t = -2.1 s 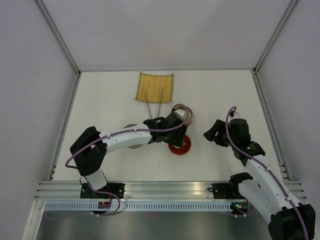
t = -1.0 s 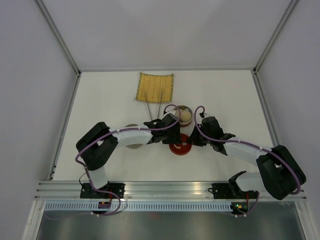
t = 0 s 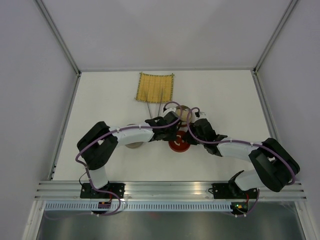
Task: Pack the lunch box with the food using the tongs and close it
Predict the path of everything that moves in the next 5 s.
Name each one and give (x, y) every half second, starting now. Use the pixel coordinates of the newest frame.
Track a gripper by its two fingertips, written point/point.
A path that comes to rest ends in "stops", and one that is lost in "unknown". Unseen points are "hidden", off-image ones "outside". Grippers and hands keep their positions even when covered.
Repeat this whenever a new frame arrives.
red round lid: (179, 142) (180, 142) (178, 140) (176, 126) (181, 109) (182, 113) (183, 114) (184, 120) (184, 133) (183, 135) (183, 136)
red round lunch box with steel interior: (182, 116) (182, 116) (182, 116) (182, 116) (182, 116) (182, 116) (183, 117) (184, 122) (184, 135) (183, 137) (183, 138)
robot's left gripper: (175, 138)/(175, 138) (178, 139)/(180, 139) (178, 138)/(178, 138) (172, 124)/(172, 124) (181, 107)/(181, 107) (182, 110)/(182, 110) (182, 111)/(182, 111) (187, 116)/(187, 116) (183, 131)/(183, 131) (183, 133)/(183, 133) (183, 134)/(183, 134)
robot's right gripper: (183, 138)/(183, 138) (183, 137)/(183, 137) (185, 141)/(190, 142) (202, 124)/(216, 129) (206, 131)/(220, 136) (205, 131)/(221, 136) (205, 131)/(220, 136) (205, 131)/(212, 133) (199, 127)/(199, 127) (192, 133)/(192, 133) (194, 132)/(194, 132)

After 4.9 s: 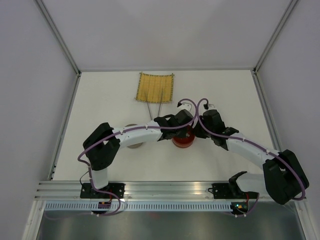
red round lid: (183, 136) (183, 137) (179, 139) stops
red round lunch box with steel interior: (183, 137) (183, 140) (179, 142) stops
robot's left gripper: (183, 133)/(183, 133) (178, 139)/(185, 141) (165, 135)/(179, 138) (131, 125)/(146, 124) (129, 132)/(137, 131) (134, 129)/(135, 129) (139, 134)/(139, 134) (132, 128)/(138, 127) (130, 135)/(132, 135) (127, 129)/(132, 129) (108, 120)/(124, 120)
robot's right gripper: (192, 131)/(192, 131) (195, 133)/(195, 133) (196, 120)/(198, 121) (192, 125)/(196, 126) (190, 126)/(194, 127) (190, 127)/(195, 128) (190, 128)/(195, 128) (186, 128)/(186, 128) (178, 138)/(178, 138) (174, 125)/(182, 124) (196, 109)/(213, 108)

